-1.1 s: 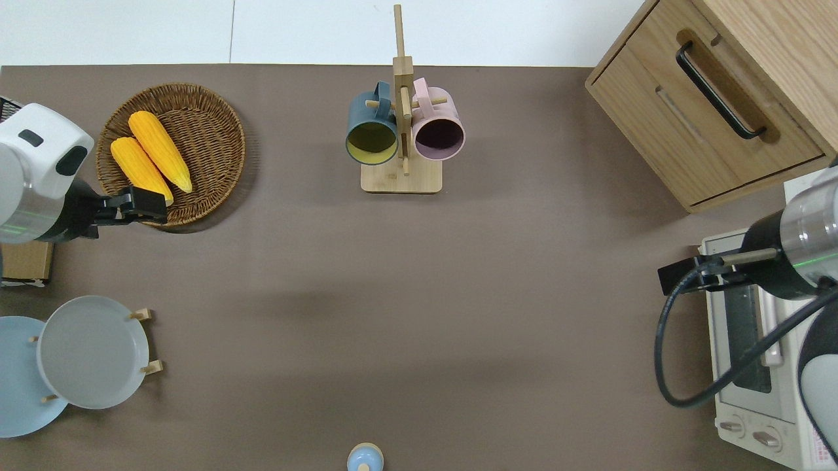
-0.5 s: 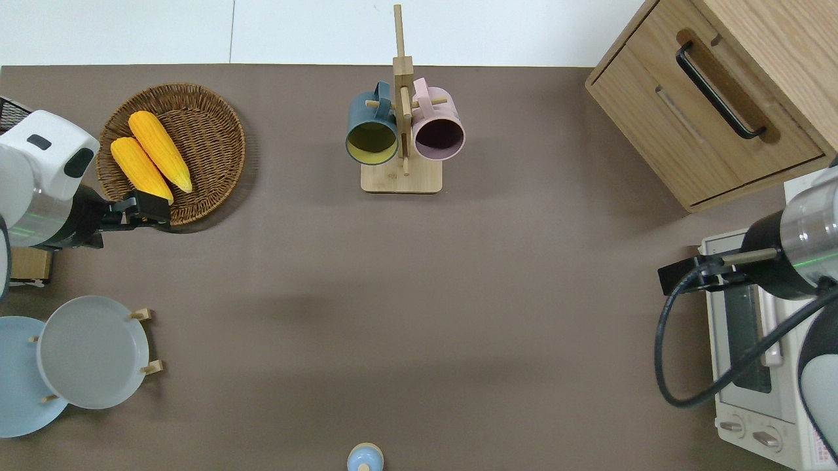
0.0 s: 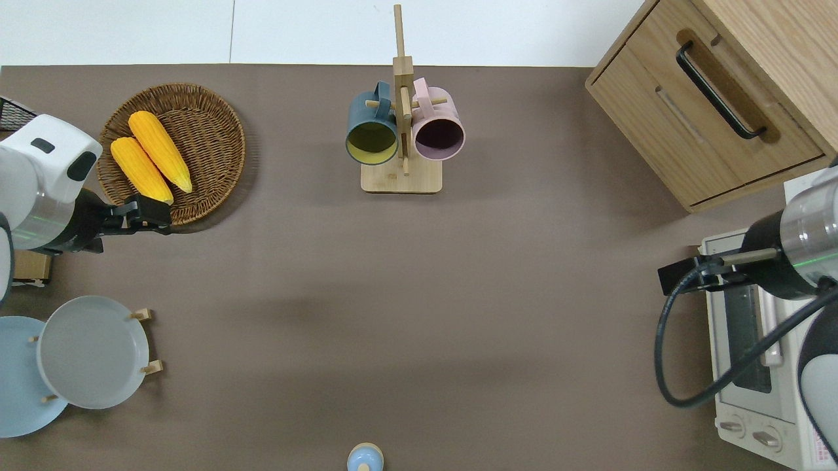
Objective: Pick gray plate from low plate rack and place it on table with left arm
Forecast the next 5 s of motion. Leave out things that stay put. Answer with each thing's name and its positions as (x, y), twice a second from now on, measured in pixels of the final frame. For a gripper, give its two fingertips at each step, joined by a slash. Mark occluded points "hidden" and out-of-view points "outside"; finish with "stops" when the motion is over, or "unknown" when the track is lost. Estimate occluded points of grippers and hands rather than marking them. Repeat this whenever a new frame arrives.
gray plate: (93, 352) (93, 352) (93, 352) (93, 352) (93, 352) (92, 351) (91, 346) (90, 342) (137, 332) (218, 319) (256, 318)
robot's left gripper: (166, 230)/(103, 247) (152, 247)/(87, 261) (117, 273)/(44, 278) (90, 320)/(15, 323) (74, 353)/(2, 356) (51, 359)/(38, 359) (49, 355)/(41, 356) (29, 347)/(19, 348) (83, 341)/(75, 343) (176, 322)/(169, 324) (216, 324)/(210, 325)

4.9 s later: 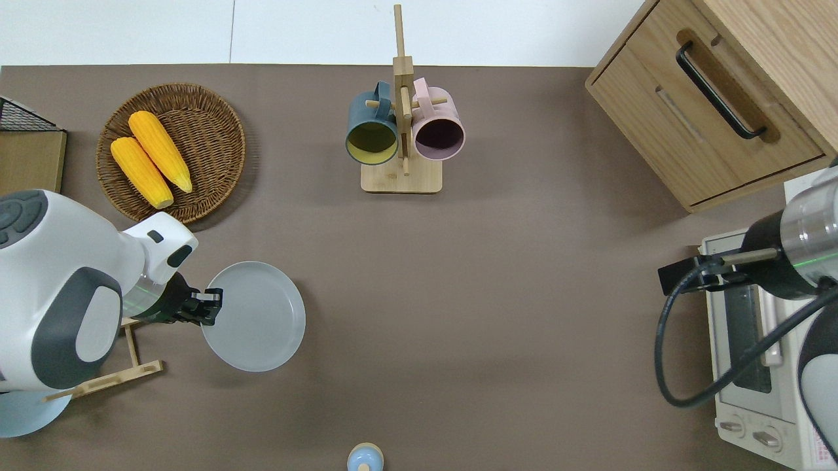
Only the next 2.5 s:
gray plate: (253, 315) (266, 324) (280, 316) stops
robot's left gripper: (212, 320)/(206, 321) (228, 327)/(221, 328) (247, 317)/(212, 323) (223, 277)/(168, 284) (189, 241)/(126, 247) (176, 225)/(110, 231)

